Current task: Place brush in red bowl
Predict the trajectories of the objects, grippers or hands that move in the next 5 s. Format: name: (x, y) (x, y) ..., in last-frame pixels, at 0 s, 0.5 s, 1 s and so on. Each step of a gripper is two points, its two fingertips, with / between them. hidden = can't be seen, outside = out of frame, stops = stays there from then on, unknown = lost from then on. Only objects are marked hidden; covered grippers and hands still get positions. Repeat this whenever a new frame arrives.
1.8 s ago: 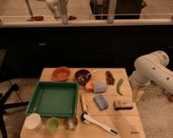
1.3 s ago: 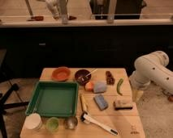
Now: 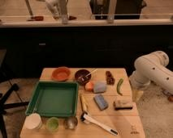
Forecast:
robot's right gripper: (134, 100)/(129, 80) (134, 99)/(129, 80) (130, 104)/(130, 84) (120, 108)/(119, 87) (120, 108)/(119, 87) (118, 116)/(113, 95) (114, 129)/(109, 107) (112, 134)/(108, 112) (112, 134)/(108, 112) (109, 136)/(106, 114) (105, 136)/(102, 114)

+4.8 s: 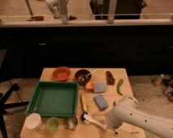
white dish brush with black bristles: (98, 124) (98, 124) (98, 124) (98, 124) (98, 123) (99, 124) (99, 124) (95, 116) (90, 110) (88, 107) (85, 105)
robot's right gripper: (106, 136)/(103, 114) (104, 136)/(102, 115) (103, 136)/(99, 115) (102, 136)/(99, 115) (101, 131)/(99, 121) (101, 127)/(100, 125) (101, 125)/(101, 124) (99, 116)/(98, 115) (91, 110)/(91, 108) (87, 104)/(87, 103) (87, 104)/(87, 103)

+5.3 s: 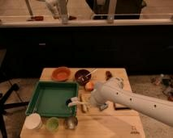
white dish brush with black bristles: (84, 103) (78, 97) (73, 92) (68, 87) (64, 82) (62, 80) (61, 79) (58, 76) (56, 75) (56, 74) (55, 73)
robot's right gripper: (87, 104)/(87, 103) (82, 97)/(81, 96) (75, 92)/(75, 91) (67, 88)/(67, 86) (67, 83)/(66, 81) (66, 80)/(66, 79) (66, 80)/(66, 79) (63, 76)/(62, 75) (61, 74)/(60, 73) (59, 73)/(59, 72) (59, 73)/(59, 72)

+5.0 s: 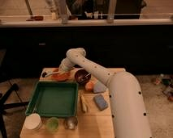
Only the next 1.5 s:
robot's right gripper: (59, 73)/(59, 72) (60, 72)/(60, 71) (60, 72)/(60, 71) (62, 77)/(58, 67)

